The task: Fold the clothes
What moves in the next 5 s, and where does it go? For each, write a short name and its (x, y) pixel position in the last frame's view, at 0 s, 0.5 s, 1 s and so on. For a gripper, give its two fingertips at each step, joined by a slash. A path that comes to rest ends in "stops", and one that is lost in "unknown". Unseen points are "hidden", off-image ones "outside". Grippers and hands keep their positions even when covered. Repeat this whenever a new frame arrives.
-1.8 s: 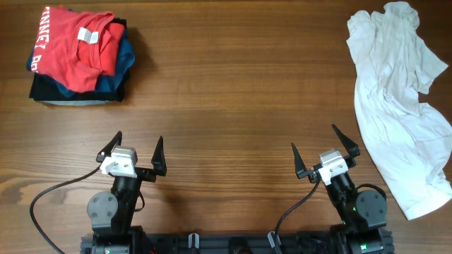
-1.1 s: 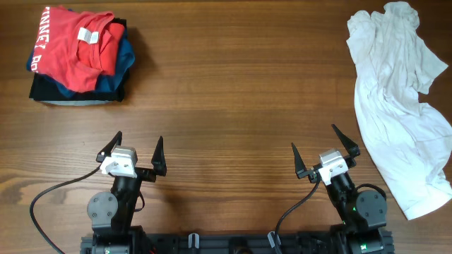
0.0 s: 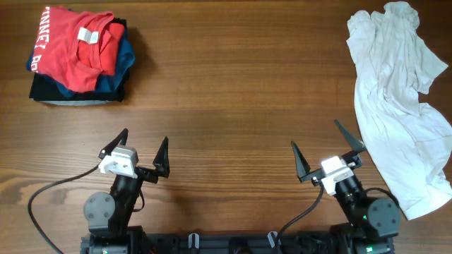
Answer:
white Puma t-shirt: (399, 109) (399, 109) (399, 109) (399, 109) (399, 109) (399, 109) (395, 105) (361, 100) (310, 109) (298, 114) (298, 114)
robot's left gripper: (127, 130)/(165, 138) (130, 95)/(166, 101) (137, 85)/(169, 81) (142, 81)/(173, 77) (141, 85)/(171, 80) (141, 86)/(171, 81) (136, 81)/(167, 76) (133, 76)/(166, 72) (132, 76)/(164, 72) stops
robot's right gripper: (295, 142)/(334, 120) (282, 92)/(317, 61) (262, 73)/(288, 55) (324, 39)/(354, 44) (351, 44)/(372, 50) (352, 51)/(361, 54) (352, 53)/(352, 53) (264, 70)/(264, 70) (208, 138)/(209, 137) (257, 99)/(292, 103) (342, 133)/(366, 155)

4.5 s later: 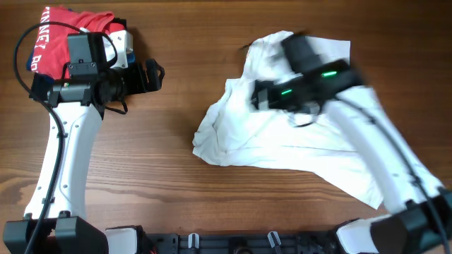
white Puma t-shirt: (298, 114) (298, 114) (298, 114) (298, 114) (298, 114) (305, 109) (312, 104) (312, 104) (312, 104) (311, 103) (282, 99)
robot's left gripper: (130, 76)/(163, 72) (130, 76)/(163, 71) (130, 76)/(163, 71) (130, 76)/(163, 71) (128, 76)/(161, 71) (128, 76)/(161, 71) (128, 76)/(161, 72) (180, 99)/(209, 101) (217, 95)/(241, 104) (222, 100)/(222, 100) (141, 90)/(154, 86)
robot's right gripper: (257, 99)/(292, 103) (342, 133)/(366, 155) (353, 136)/(365, 149) (353, 130)/(368, 143) (354, 141)/(355, 142) (396, 101)/(396, 102) (409, 95)/(429, 124) (388, 106)/(408, 133) (373, 102)/(396, 127) (373, 107)/(396, 132) (372, 110)/(394, 133)

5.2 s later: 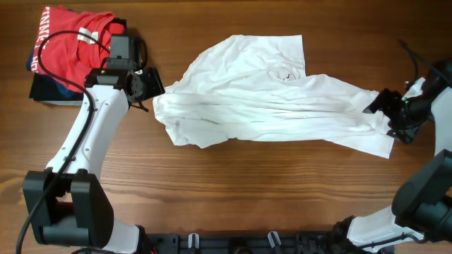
white Puma t-shirt: (270, 98) (270, 98) (270, 98) (281, 95) stops
robot's left gripper: (135, 93)/(157, 85) (137, 99)/(160, 92) (137, 99)/(160, 92) (137, 99)/(160, 92) (137, 99)/(160, 92) (137, 100)/(160, 92) (137, 101)/(161, 93) (137, 101)/(161, 93) (137, 101)/(161, 93) (137, 101)/(161, 92) (143, 115)/(166, 107)
robot's right gripper: (364, 112)/(386, 132) (362, 111)/(381, 130) (380, 111)/(380, 111) (423, 79)/(431, 91) (388, 94)/(401, 110) (385, 103)/(398, 116) (387, 98)/(400, 111) (392, 98)/(398, 104) (387, 100)/(397, 110) (393, 119)/(393, 119) (399, 134)/(399, 134)

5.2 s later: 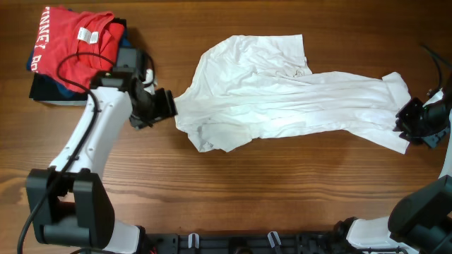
robot's left gripper: (155, 122)/(177, 114) (202, 125)/(225, 126) (205, 129)/(220, 127) (192, 116)/(192, 116) (182, 104)/(202, 98) (194, 132)/(211, 127) (206, 134)/(217, 132) (206, 137)/(206, 137) (184, 104)/(184, 104) (170, 96)/(170, 96) (170, 96)/(170, 96)
robot's right gripper: (395, 129)/(400, 134) (391, 126)/(397, 132) (391, 124)/(398, 131) (389, 129)/(393, 133) (391, 123)/(404, 136) (390, 121)/(406, 135) (391, 120)/(406, 134) (391, 120)/(407, 134) (382, 132)/(397, 146) (373, 127)/(386, 140) (356, 126)/(366, 136)

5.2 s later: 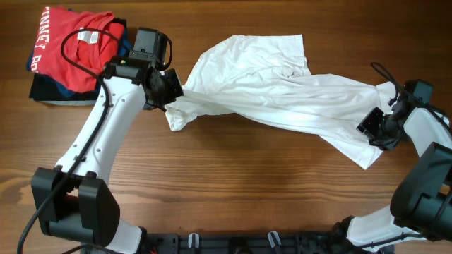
white Puma t-shirt: (284, 95) (284, 95) (284, 95) (289, 83) (280, 84) (283, 82) (284, 56) (272, 18) (286, 30) (247, 79) (284, 44)
robot's left gripper: (170, 96)/(170, 96) (170, 96)/(170, 96) (169, 96)/(169, 95) (163, 77)/(164, 77) (97, 31)/(97, 31) (87, 6)/(87, 6) outside outside outside outside outside
robot's right gripper: (359, 129)/(370, 139) (360, 135)/(368, 142) (365, 133)/(365, 133) (404, 85)/(405, 85) outside outside outside outside outside outside outside

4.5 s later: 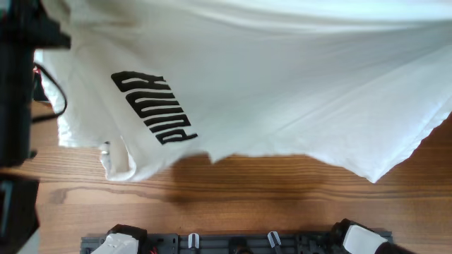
white Puma t-shirt: (247, 79) (284, 44) (287, 47) (285, 59) (273, 83) (260, 106) (257, 116) (257, 118) (257, 114) stops
robot's left gripper: outside outside outside (151, 22)/(151, 22) (151, 76)/(152, 76) (148, 132)/(148, 132) (132, 132)/(132, 132) (142, 121)/(142, 121) (165, 105)/(165, 105) (159, 106)/(184, 99) (161, 48)/(196, 44)
robot's right gripper: outside outside outside (411, 28)/(411, 29) (425, 87)/(425, 88) (373, 154)/(373, 154) (364, 164)/(365, 164) (344, 175)/(345, 176) (353, 157)/(353, 157) (343, 142)/(358, 161) (359, 91)/(381, 106)

